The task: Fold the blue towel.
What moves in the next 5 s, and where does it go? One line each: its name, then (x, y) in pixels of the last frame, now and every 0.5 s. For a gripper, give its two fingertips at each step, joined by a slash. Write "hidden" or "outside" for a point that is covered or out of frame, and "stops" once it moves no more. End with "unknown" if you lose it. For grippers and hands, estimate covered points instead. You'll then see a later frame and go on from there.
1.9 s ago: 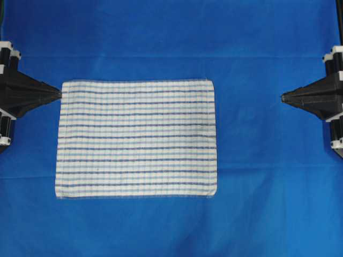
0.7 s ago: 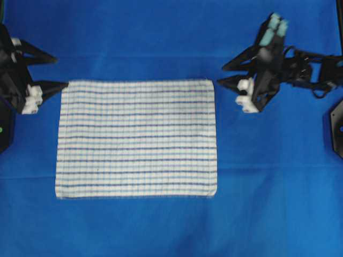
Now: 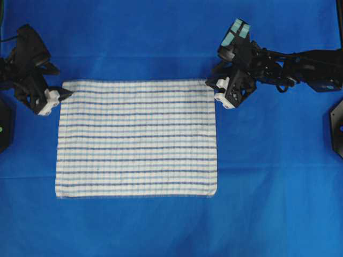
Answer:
white towel with blue stripes: (137, 139) (137, 139) (137, 139) (137, 137) (137, 140) (136, 154) (136, 163) stops
robot's left gripper: (59, 70)/(74, 95) (62, 74)/(72, 90) (69, 85)/(71, 87) (67, 78)/(69, 81) (64, 92)/(65, 94) (61, 132)/(61, 135) (53, 162)/(53, 166) (57, 171)/(56, 174) (58, 170)/(56, 178) (63, 152)/(58, 178) (66, 131)/(65, 155)
robot's right gripper: (204, 89)/(216, 67) (204, 86)/(212, 71) (205, 84)/(209, 76) (203, 79)/(207, 71) (199, 90)/(203, 81) (205, 140)/(206, 129) (211, 171)/(210, 160) (216, 182)/(214, 171) (213, 188)/(211, 173) (207, 184)/(206, 152) (206, 153)/(209, 123)

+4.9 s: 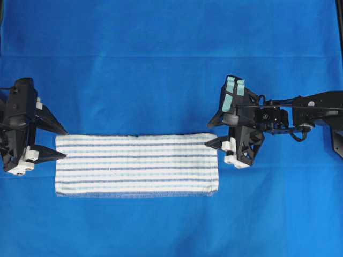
white towel with blue stripes: (136, 165) (136, 165) (137, 162) (137, 158) (139, 152) (144, 135) (149, 117) (166, 105) (184, 106) (199, 108) (188, 108)
robot's left gripper: (67, 132)/(65, 157) (64, 129)/(65, 152) (66, 133)/(67, 148) (65, 140)/(65, 142) (61, 137)/(61, 140) (64, 136)/(64, 139) (101, 160)/(100, 164) (150, 180)/(149, 183) (186, 177)/(186, 180) (206, 181)/(206, 185) (173, 178)/(172, 181)
robot's right gripper: (206, 152)/(209, 122) (208, 154)/(212, 126) (208, 147)/(211, 132) (208, 145)/(210, 135) (212, 139)/(213, 127) (210, 127)/(211, 114) (182, 74)/(185, 62) (182, 38)/(186, 26) (193, 34)/(198, 22) (192, 35)/(196, 24) (175, 32)/(179, 20)

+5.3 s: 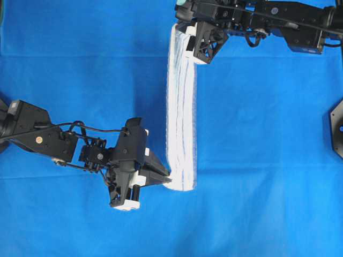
white towel with blue stripes: (181, 109) (172, 110) (166, 113) stops
robot's left gripper: (172, 177)/(172, 181) (166, 165)/(164, 191) (134, 149)/(130, 175) (107, 112)/(103, 139) (93, 95)/(91, 123) (97, 93)/(96, 121) (122, 51)/(131, 83) (139, 31)/(154, 56) (145, 34)/(160, 57) (151, 45)/(153, 48) (152, 42)/(154, 45)
robot's right gripper: (175, 32)/(179, 20) (173, 39)/(181, 8) (201, 60)/(208, 29) (224, 109)/(227, 77) (226, 116)/(228, 84) (225, 113)/(227, 82) (203, 68)/(213, 40) (195, 51)/(210, 26) (187, 56)/(201, 33) (189, 52)/(194, 43) (188, 45)/(193, 36)

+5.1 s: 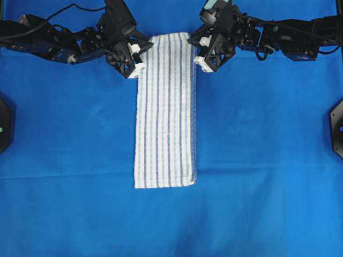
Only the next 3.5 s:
white towel with blue stripes: (166, 112) (166, 116) (165, 134) (165, 146) (165, 148) stops
robot's left gripper: (152, 41)/(154, 44) (150, 50)/(152, 53) (148, 109)/(148, 113) (143, 151)/(143, 155) (145, 158)/(144, 162) (146, 151)/(141, 180) (131, 146)/(125, 175) (80, 116)/(70, 152)
robot's right gripper: (188, 44)/(193, 35) (187, 57)/(192, 47) (192, 113)/(193, 101) (195, 154)/(194, 142) (195, 163)/(194, 150) (193, 178)/(190, 146) (202, 173)/(198, 136) (246, 146)/(242, 104)

